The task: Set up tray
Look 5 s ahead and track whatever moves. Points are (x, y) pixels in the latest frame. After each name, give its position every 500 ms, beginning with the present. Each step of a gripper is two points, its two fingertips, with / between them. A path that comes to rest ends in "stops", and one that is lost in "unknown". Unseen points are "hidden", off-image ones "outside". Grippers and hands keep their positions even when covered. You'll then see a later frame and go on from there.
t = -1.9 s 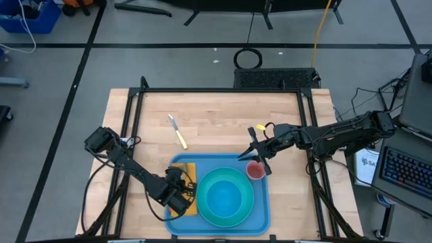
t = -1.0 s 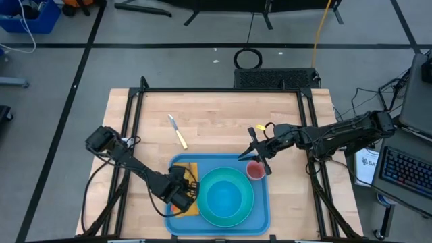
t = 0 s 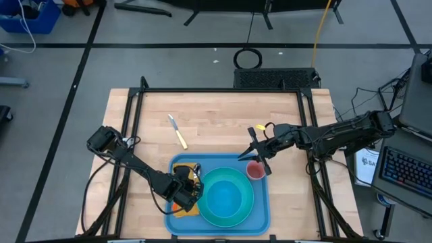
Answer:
robot's left gripper: (191, 182)/(193, 182) (192, 178)/(194, 178) (191, 178)/(193, 179) (190, 179)/(192, 180) (188, 180)/(190, 180) (185, 181)/(187, 182) (184, 183)/(186, 184) (186, 186)/(188, 186) (187, 184)/(189, 185) (187, 182)/(188, 183) (184, 166)/(186, 167)

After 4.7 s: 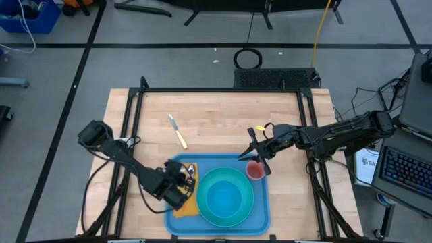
robot's left gripper: (183, 173)/(185, 174) (184, 164)/(186, 164) (186, 163)/(186, 163) (186, 165)/(186, 165) (186, 165)/(186, 165) (186, 165)/(186, 165) (184, 165)/(184, 165) (183, 165)/(183, 165) (185, 163)/(186, 164) (188, 163)/(190, 165) (185, 169)/(187, 171)

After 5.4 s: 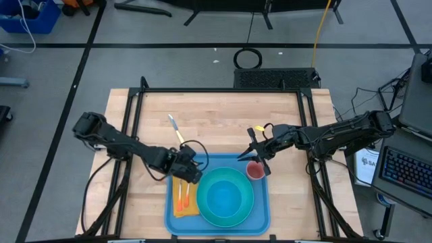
robot's left gripper: (193, 161)/(196, 164) (199, 160)/(202, 162) (199, 161)/(201, 164) (197, 162)/(200, 165) (196, 162)/(198, 165) (194, 163)/(196, 166) (192, 165)/(195, 168) (194, 163)/(197, 166) (193, 167)/(196, 170) (196, 175)/(199, 178) (194, 183)/(196, 186)

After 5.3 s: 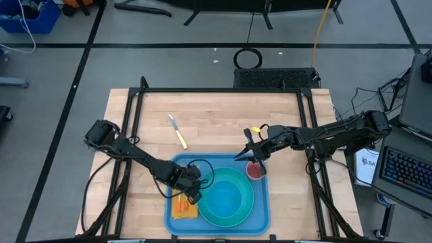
robot's left gripper: (193, 186)/(195, 189) (190, 188)/(192, 191) (194, 183)/(196, 186) (193, 178)/(193, 178) (187, 175)/(188, 177) (182, 182)/(183, 183) (180, 183)/(181, 184) (176, 183)/(177, 184) stops
robot's right gripper: (234, 160)/(233, 158) (234, 160)/(233, 158) (234, 160)/(233, 158) (230, 152)/(230, 151) (221, 145)/(221, 145) (205, 139)/(205, 139) (194, 122)/(194, 122) (195, 112)/(195, 112) (194, 127)/(194, 126) (184, 137)/(186, 131) (184, 139)/(187, 133)

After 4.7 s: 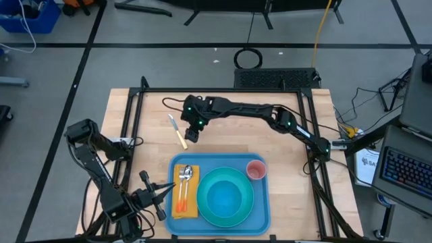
knife with cream handle: (178, 132) (178, 132) (178, 132) (178, 132) (177, 132) (176, 133) (174, 137) (172, 139) (169, 137) (165, 133) (160, 129)
robot's right gripper: (186, 138)/(188, 132) (183, 142)/(186, 137) (183, 141)/(186, 136) (181, 141)/(184, 135) (182, 144)/(184, 139) (184, 145)/(186, 138) (184, 142)/(184, 139) (181, 142)/(182, 140) (179, 140)/(180, 138) (175, 136)/(176, 133) (174, 132)/(175, 130)

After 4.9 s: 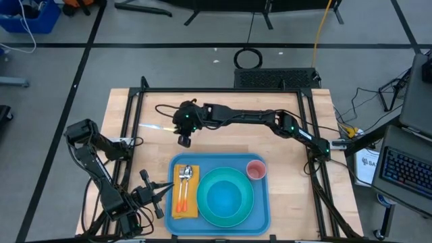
knife with cream handle: (161, 128) (156, 131) (152, 138) (150, 164) (155, 183) (165, 205) (168, 212) (173, 213) (179, 212) (187, 211) (198, 210)
robot's left gripper: (174, 183)/(175, 184) (174, 183)/(175, 185) (175, 183)/(176, 184) (183, 177)/(184, 178) (180, 175)/(181, 177) (178, 177)/(179, 179) (191, 190)/(191, 192) (196, 190)/(196, 192) (196, 184)/(199, 193) (197, 193)/(200, 209) (200, 199)/(201, 212)
robot's right gripper: (175, 132)/(175, 130) (172, 134)/(173, 131) (171, 137)/(170, 134) (170, 162)/(169, 159) (177, 179)/(175, 176) (187, 199)/(184, 196) (188, 198)/(185, 195) (194, 204)/(191, 201) (196, 209)/(192, 207) (207, 206)/(203, 205) (213, 198)/(210, 197)

